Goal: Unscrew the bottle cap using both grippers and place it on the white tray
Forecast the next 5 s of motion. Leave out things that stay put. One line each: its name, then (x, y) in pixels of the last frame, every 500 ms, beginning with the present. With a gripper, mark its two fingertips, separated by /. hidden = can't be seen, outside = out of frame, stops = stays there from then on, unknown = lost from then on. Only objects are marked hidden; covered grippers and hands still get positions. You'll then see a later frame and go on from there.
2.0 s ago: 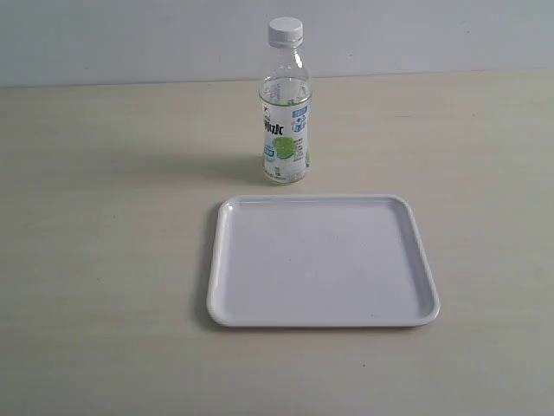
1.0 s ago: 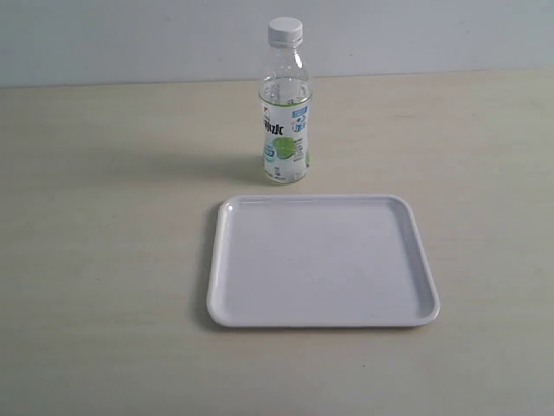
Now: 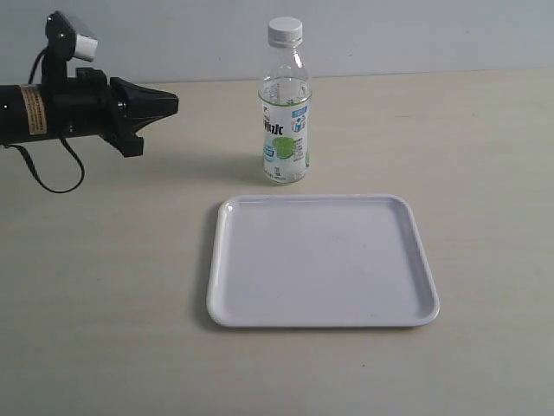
robot's left gripper: (186, 101)/(186, 101) (259, 128)/(259, 128) (259, 102)/(270, 130) (251, 109)/(275, 141) (274, 113)/(302, 146) (290, 113)/(319, 145) (294, 110)/(323, 142) (298, 113)/(320, 137) (303, 115)/(324, 140) stops

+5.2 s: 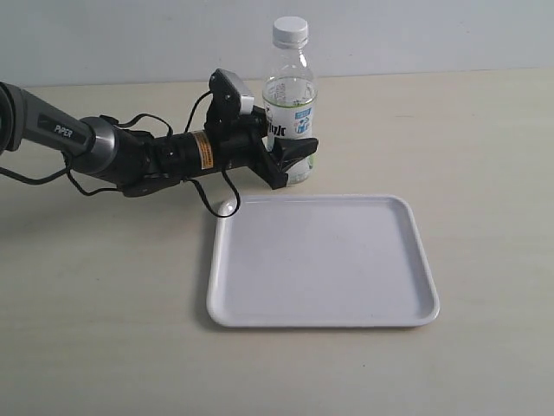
robot's right gripper: outside outside outside outside (380, 16)/(404, 10) (380, 16)/(404, 10) (380, 16)/(404, 10) (352, 15)/(386, 5) (308, 15)/(344, 4) (290, 21)/(332, 1) (282, 29)/(326, 14)

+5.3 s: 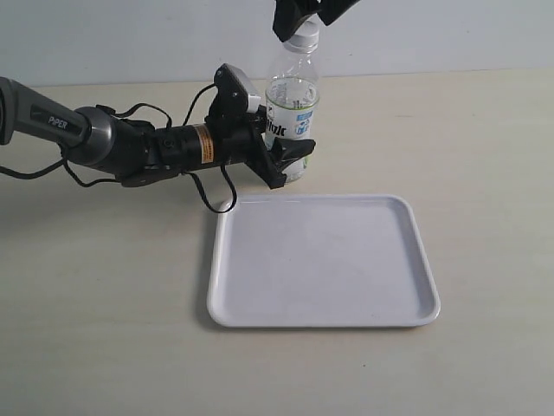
robot's right gripper: (278, 38)/(321, 24) (284, 45)/(313, 36) (286, 49)/(308, 32) (296, 57)/(292, 26) (293, 57)/(288, 23) (276, 21)/outside (278, 9)/(328, 6) (264, 34)/(312, 30) (273, 41)/(307, 38) (277, 48)/(301, 32) (290, 58)/(285, 26)

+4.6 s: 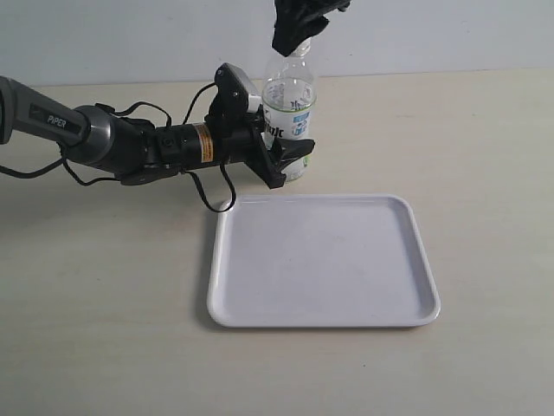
white bottle cap: (294, 36) (290, 35) (294, 33) (295, 18) (294, 9) hidden (376, 102) (361, 199) (324, 241) (322, 248) (320, 251)
robot's right gripper: (281, 53)/(297, 30) (292, 58)/(286, 25) (295, 54)/(290, 20) (295, 35)/(290, 0) (298, 2)/outside outside (354, 119)/(372, 96) (347, 226)/(365, 203) (299, 268)/(318, 243) (302, 258)/(322, 234) (304, 269)/(323, 245)

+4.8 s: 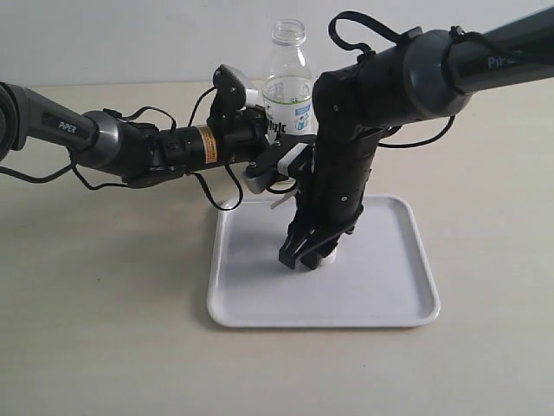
robot's left gripper: (305, 115)/(326, 138) (305, 115)/(326, 138) (305, 115)/(326, 138) (300, 107)/(329, 136) (298, 109)/(332, 145) (278, 108)/(308, 139) (231, 97)/(245, 133) (200, 84)/(214, 97) (202, 86)/(215, 90) (184, 86)/(185, 85) (177, 118)/(178, 118)
robot's right gripper: (304, 269)/(323, 245) (299, 275)/(327, 240) (296, 263)/(328, 223) (296, 242)/(329, 202) (302, 249)/(335, 207) (314, 254)/(348, 211) (320, 209)/(359, 166) (332, 115)/(385, 66) (366, 82)/(426, 28) (416, 68)/(417, 67) (493, 74)/(494, 73)

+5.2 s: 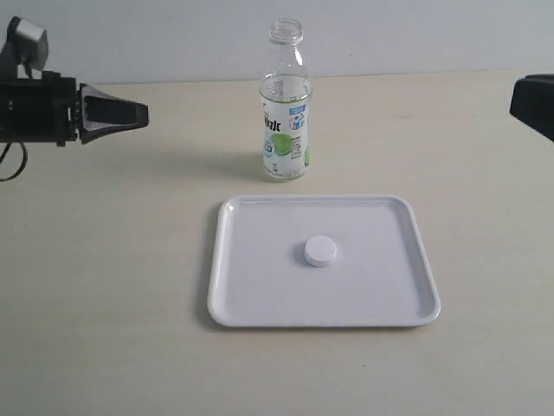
robot's left gripper: (155, 119)/(155, 119) (99, 135)/(99, 135) outside outside outside outside outside outside outside outside outside
robot's right gripper: (510, 103)/(510, 103) (484, 175)/(485, 175) (504, 159)/(504, 159) (503, 163)/(504, 163) (503, 163)/(504, 163) (520, 174)/(521, 174) outside outside outside outside outside

